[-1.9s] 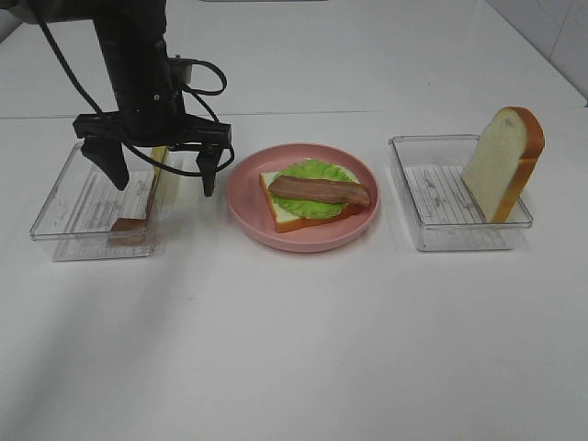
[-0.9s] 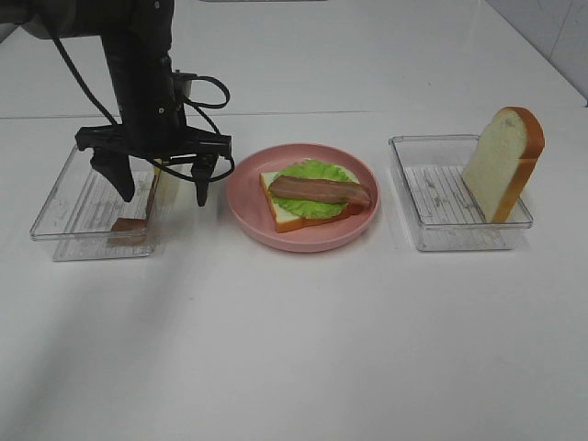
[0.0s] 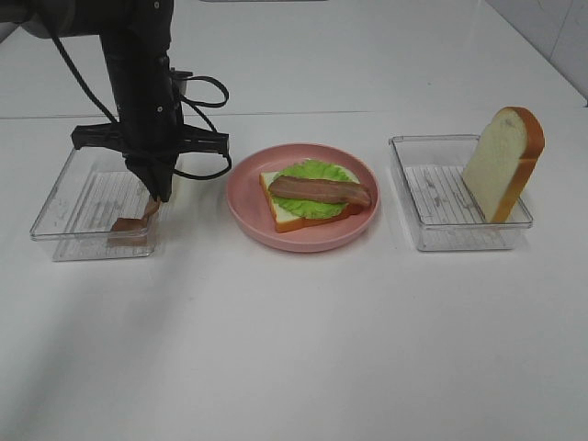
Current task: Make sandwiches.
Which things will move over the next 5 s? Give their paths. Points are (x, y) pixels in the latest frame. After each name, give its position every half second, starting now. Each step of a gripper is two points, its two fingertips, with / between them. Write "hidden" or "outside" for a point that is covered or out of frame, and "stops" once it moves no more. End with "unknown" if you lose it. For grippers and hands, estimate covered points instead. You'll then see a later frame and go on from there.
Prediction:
bacon strip: (141, 215) (152, 192) (208, 122) (277, 103) (339, 131) (365, 162) (325, 185) stops
left gripper: (159, 200)/(166, 201) (162, 167)/(170, 168) (189, 86)/(198, 86) (258, 69)/(266, 67) (324, 101)/(331, 98) (347, 134)/(354, 129) (285, 166)/(296, 161) (257, 148)/(296, 139) (230, 129)/(297, 117) (187, 63)/(268, 52) (139, 55)/(226, 54)

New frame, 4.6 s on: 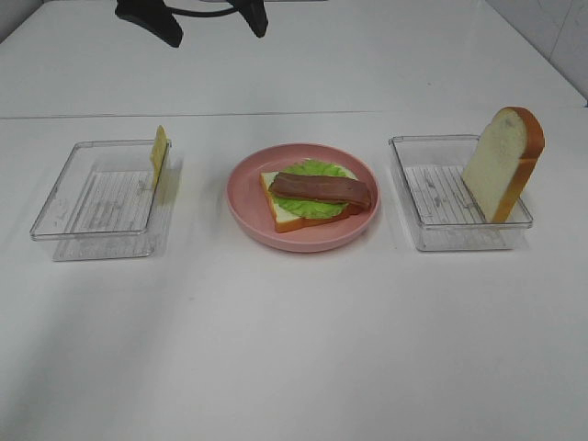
yellow cheese slice: (161, 164) (161, 164) (161, 164) (161, 164) (161, 164) (160, 164) (157, 162) (154, 156) (152, 106) (238, 83) (285, 118)
left gripper: (177, 47)/(261, 37) (130, 57)/(218, 59) (123, 93)/(207, 90) (116, 132)/(195, 123) (114, 161)/(190, 149) (128, 171)/(185, 162) (147, 165)/(166, 161) (151, 157)/(160, 156) (150, 106)/(157, 105) (237, 82)/(244, 80) (279, 116)/(286, 113)

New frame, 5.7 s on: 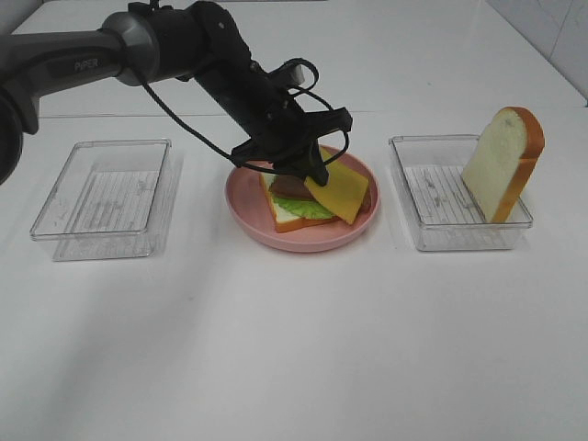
yellow cheese slice: (335, 186) (328, 187) (321, 189) stops
left gripper: (320, 185)/(326, 180) (292, 162)/(325, 159) (264, 140)/(323, 137) (238, 101)/(316, 97) (214, 36)/(299, 28) outside outside outside outside outside outside

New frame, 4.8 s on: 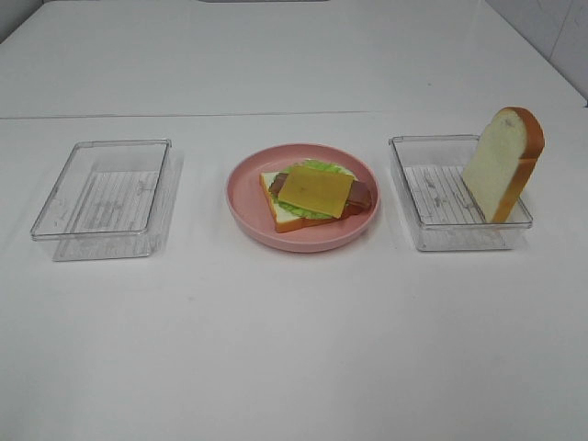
right gripper: outside outside outside outside outside outside outside (546, 147)/(581, 149) (510, 154)/(565, 155) (474, 162)/(548, 161) (497, 162)/(519, 159)

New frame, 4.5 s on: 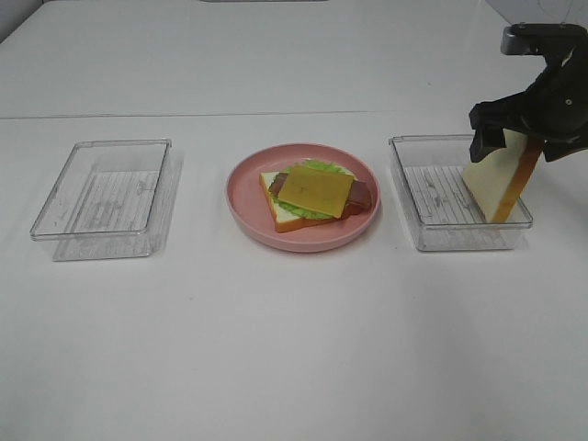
white bread slice: (503, 164) (499, 164) (417, 134) (343, 128) (293, 155) (294, 168) (299, 171) (307, 170) (312, 169) (319, 176) (324, 185)
right gripper: (474, 162)/(548, 161) (497, 162)/(519, 159) (417, 127)/(439, 124) (343, 118)/(366, 116) (290, 145)/(314, 145) (291, 158)/(313, 158) (286, 164)/(319, 164) (289, 175)/(327, 170) (311, 196)/(329, 177) (316, 196)/(341, 180) (338, 175)/(397, 147)

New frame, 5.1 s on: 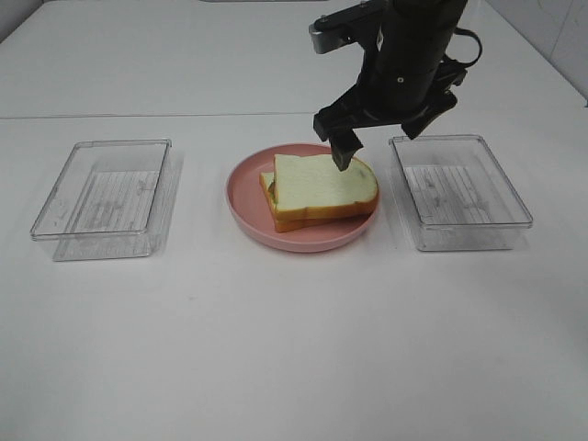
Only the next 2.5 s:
right gripper: (343, 170)/(411, 139) (385, 172)/(461, 134) (447, 199)/(530, 152) outside outside outside

